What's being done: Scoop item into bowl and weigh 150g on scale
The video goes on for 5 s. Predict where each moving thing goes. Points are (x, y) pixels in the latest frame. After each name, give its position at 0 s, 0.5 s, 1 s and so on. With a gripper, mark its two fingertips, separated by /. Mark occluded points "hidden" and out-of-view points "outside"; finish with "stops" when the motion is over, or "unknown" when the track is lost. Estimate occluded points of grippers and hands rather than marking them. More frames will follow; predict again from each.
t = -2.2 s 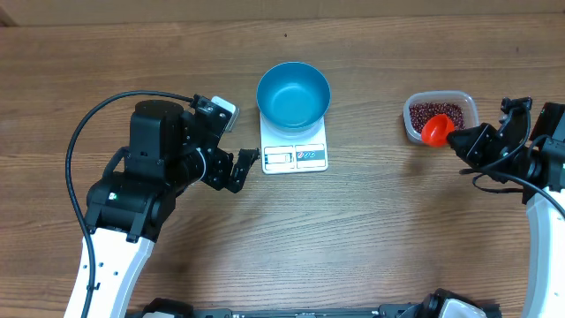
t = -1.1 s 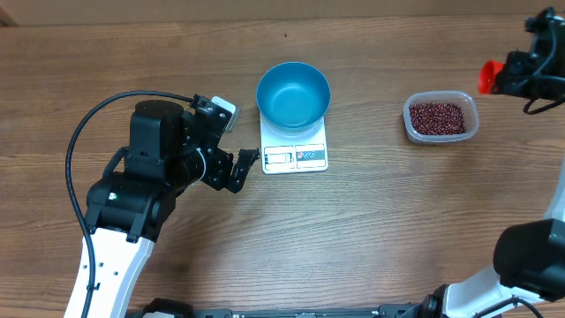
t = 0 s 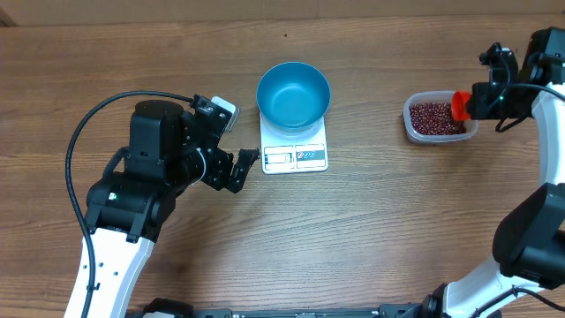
orange measuring scoop: (462, 106) (457, 113) (446, 118) (441, 121) (444, 120) (450, 120) (453, 115) (450, 105) (448, 100) (412, 95) (352, 99)
robot's right gripper: (468, 107)/(468, 107) (462, 114)/(462, 114) (449, 121)/(449, 121) (441, 124)/(441, 124) (435, 129)/(435, 129) (452, 131)/(452, 131) (465, 123)/(465, 123) (464, 116)/(464, 116) (463, 113)/(463, 113) (428, 107)/(428, 107) (371, 109)/(371, 109)

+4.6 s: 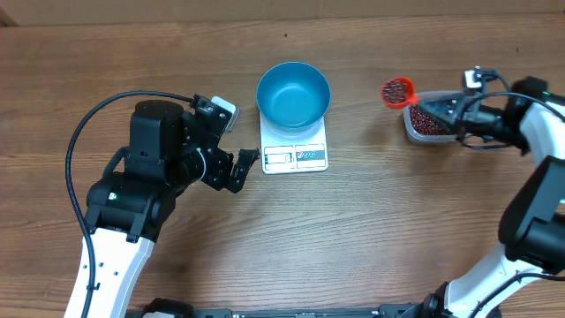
orange measuring scoop: (401, 94) (340, 100) (306, 90) (305, 82) hidden hidden hidden (456, 61) (472, 97) (464, 107) (455, 111)
robot's right gripper: (415, 106)/(415, 106) (361, 109)/(361, 109) (323, 94)/(323, 94) (314, 87)/(314, 87) (312, 88)/(312, 88) (310, 88)/(310, 88) (327, 77)/(327, 77) (479, 79)/(479, 79) (477, 106)/(477, 106) (470, 111)/(470, 111) (459, 113)/(459, 113)

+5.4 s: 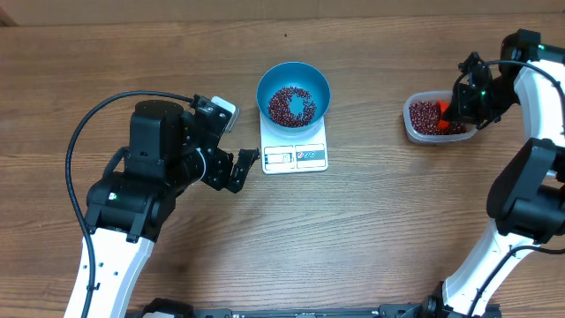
orange measuring scoop: (445, 115) (436, 118) (434, 119) (453, 108) (459, 103) (452, 90) (409, 79) (355, 81) (321, 86) (307, 83) hidden
robot's right gripper: (444, 119)/(444, 119) (438, 120)/(438, 120) (446, 122)/(446, 122) (467, 116)/(467, 116) (476, 116)/(476, 116) (476, 102)/(476, 103) (424, 89)/(424, 89) (370, 96)/(370, 96) (339, 91)/(339, 91) (323, 88)/(323, 88) (312, 84)/(312, 84)

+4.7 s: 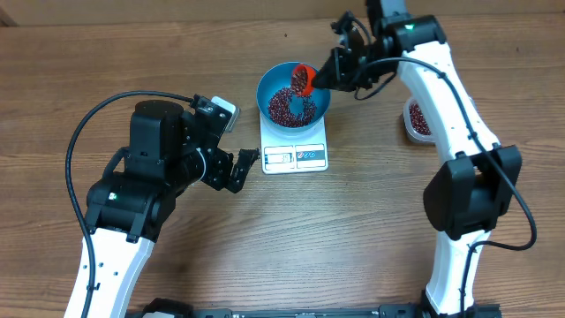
orange measuring scoop: (305, 80) hidden hidden (358, 55) (435, 75) (445, 110) (438, 117) (434, 120) (441, 119) (453, 114) (445, 108)
robot's right gripper: (315, 83)/(315, 83) (314, 83)/(314, 83) (312, 82)/(312, 82) (342, 71)/(342, 71) (450, 82)/(450, 82) (449, 117)/(449, 117) (435, 125)/(435, 125) (445, 129)/(445, 129) (443, 125)/(443, 125) (470, 125)/(470, 125) (466, 121)/(466, 121)

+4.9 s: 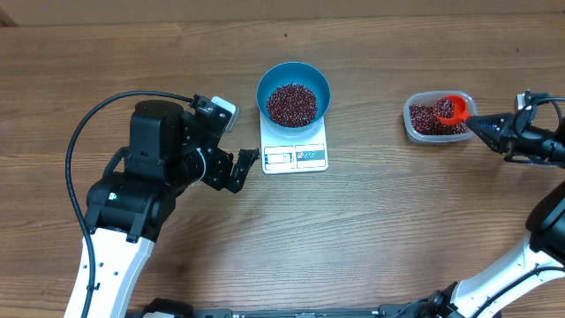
orange measuring scoop: (453, 110) (413, 97) (359, 85) (315, 75) hidden hidden hidden (456, 106) (448, 112) (445, 113) (449, 110)
robot's right gripper: (466, 122)/(466, 122) (429, 112)/(429, 112) (363, 86)/(363, 86) (322, 80)/(322, 80) (313, 81)/(313, 81) (330, 78)/(330, 78) (485, 85)/(485, 85) (466, 108)/(466, 108) (449, 119)/(449, 119) (429, 128)/(429, 128) (445, 121)/(445, 121)

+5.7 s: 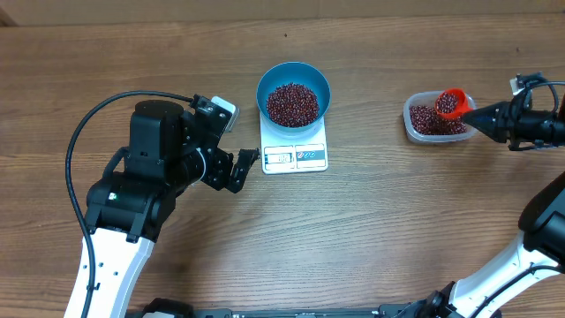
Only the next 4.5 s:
orange measuring scoop: (454, 104) (415, 86) (354, 83) hidden hidden hidden (346, 47) (456, 82) (439, 109) (429, 116)
robot's right gripper: (464, 118)/(464, 118) (437, 102)/(437, 102) (366, 97)/(366, 97) (321, 90)/(321, 90) (314, 85)/(314, 85) (318, 83)/(318, 83) (354, 65)/(354, 65) (460, 93)/(460, 93) (443, 120)/(443, 120) (424, 123)/(424, 123)

